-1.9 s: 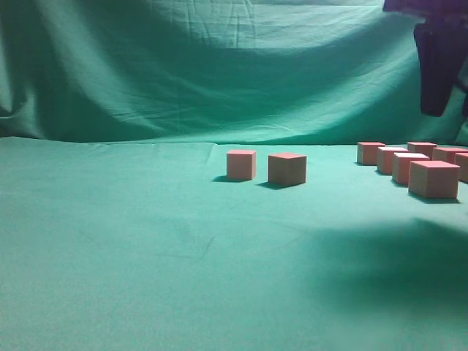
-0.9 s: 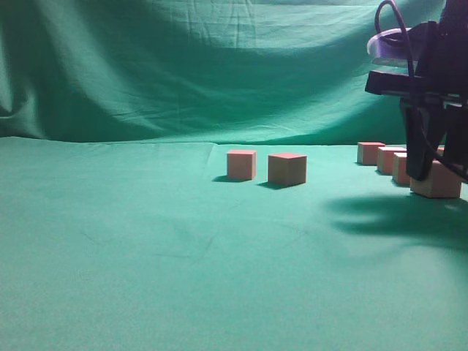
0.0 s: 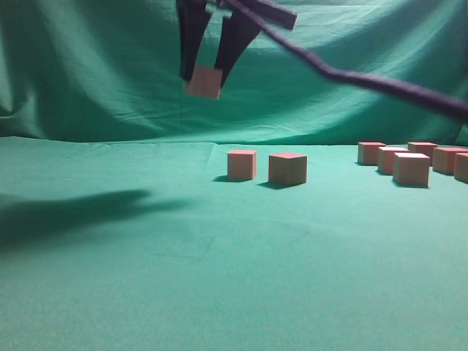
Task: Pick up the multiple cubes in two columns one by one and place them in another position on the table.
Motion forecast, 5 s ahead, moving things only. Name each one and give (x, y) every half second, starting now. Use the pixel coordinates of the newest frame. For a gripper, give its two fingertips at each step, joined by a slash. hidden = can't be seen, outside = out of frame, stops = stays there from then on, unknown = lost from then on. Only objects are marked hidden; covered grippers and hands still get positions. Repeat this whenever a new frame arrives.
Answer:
pink cube: (203, 82) (199, 123) (194, 155) (193, 165) (196, 165) stops
black two-finger gripper: (186, 80)/(219, 86) (183, 122)/(215, 125) (178, 155)/(209, 156) (176, 167)/(208, 167) (180, 167)/(211, 166) (182, 169)/(213, 166) (182, 169)/(213, 166) (175, 171)/(217, 167) (151, 151)/(206, 150) (159, 57)/(213, 57) outside

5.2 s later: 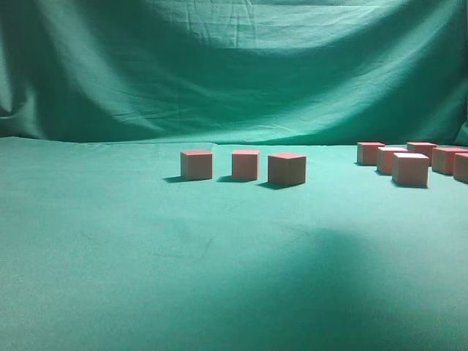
pink cube: hidden hidden hidden hidden (356, 105) (189, 119) (169, 152) (167, 158) (169, 165) (172, 172) (173, 173)
black two-finger gripper: outside outside (467, 174)/(467, 174) outside (335, 107)/(374, 107) (168, 120)/(207, 123) (150, 152)/(187, 156) (148, 159)/(185, 163) (151, 165)/(188, 169) (135, 171)/(194, 178) (114, 137)/(197, 149)

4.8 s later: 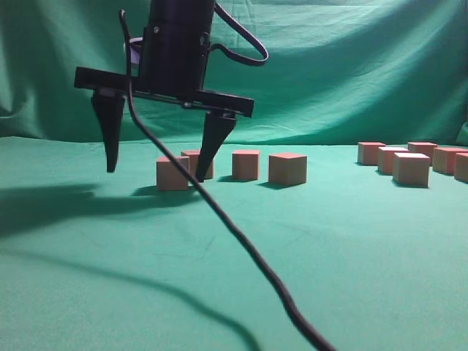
pink cube: (411, 169) (411, 169) (411, 169) (411, 169) (411, 169) (408, 168) (379, 101) (258, 105) (206, 147) (188, 179) (187, 179)
black two-finger gripper: (110, 171)/(198, 182) (120, 64)/(195, 80) outside (398, 76)/(463, 78) (372, 144)/(440, 146) (382, 169)/(425, 165) (353, 111)/(391, 103) (228, 115)/(267, 104) (175, 154)/(213, 145) (159, 186)/(196, 175) (158, 186)/(195, 175)

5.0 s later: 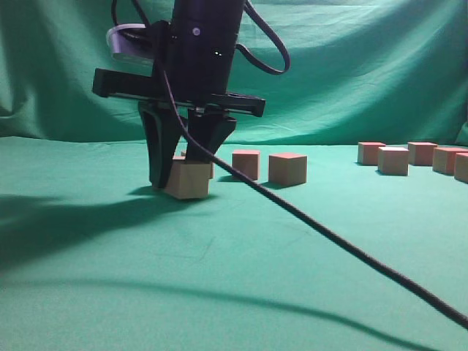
pink cube: (466, 167) (466, 167) (466, 167) (466, 167) (466, 167) (466, 167) (467, 140) (380, 63) (246, 117) (229, 161) (227, 181)
black two-finger gripper: (158, 186)/(195, 175) (167, 142)/(217, 134) (174, 109)/(233, 103) (420, 37)/(467, 37) (451, 117)/(467, 117) (453, 166)/(467, 164) (464, 148)/(467, 144) (364, 67)/(398, 59) (236, 123)/(264, 109) (219, 168)/(247, 152) (217, 189)/(245, 172)

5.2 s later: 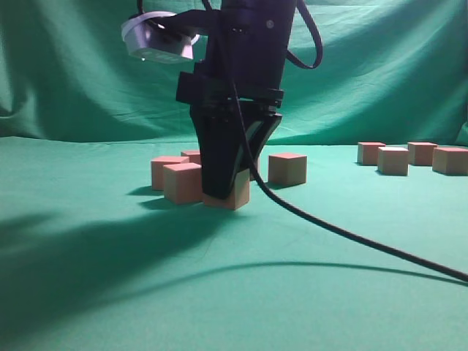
pink cube: (393, 161) (393, 161) (393, 161) (393, 161) (394, 160) (395, 158) hidden hidden (339, 43) (307, 116) (283, 179)
black two-finger gripper: (217, 197)/(245, 179) (205, 131)/(252, 124) (308, 88)/(363, 81) (375, 76)/(430, 70) (377, 122)/(418, 115) (378, 164)/(406, 157) outside outside (307, 48)/(357, 38) (273, 122)/(324, 109) (252, 183)/(299, 171)

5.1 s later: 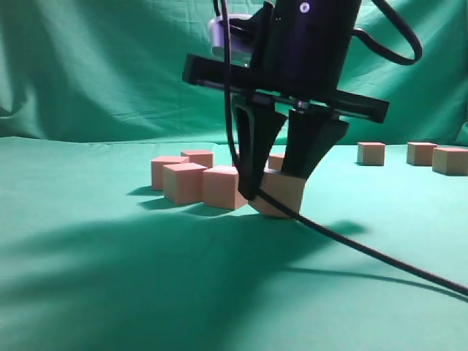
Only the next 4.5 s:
pink cube: (450, 161) (450, 161) (450, 161) (450, 161) (450, 161) (450, 161) (450, 161) (450, 161) (438, 89) (428, 29)
black two-finger gripper: (247, 197)/(292, 186) (241, 185)/(303, 178) (235, 173)/(314, 170) (228, 161)/(324, 162) outside (467, 73)/(467, 73) (440, 121)/(467, 119) (437, 165)/(467, 161) (423, 94)/(457, 91) (410, 33)/(448, 31)

